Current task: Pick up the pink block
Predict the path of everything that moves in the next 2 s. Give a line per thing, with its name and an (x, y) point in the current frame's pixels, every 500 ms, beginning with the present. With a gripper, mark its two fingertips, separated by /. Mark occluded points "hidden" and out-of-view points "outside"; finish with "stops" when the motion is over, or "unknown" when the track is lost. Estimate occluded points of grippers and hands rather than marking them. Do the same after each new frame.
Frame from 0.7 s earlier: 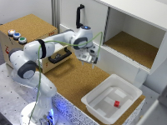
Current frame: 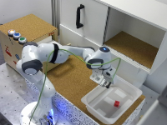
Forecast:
gripper: (109, 84)/(100, 80) (117, 94)/(107, 90) (121, 101)/(111, 97) (121, 103)/(111, 98) (122, 103)/(112, 98)

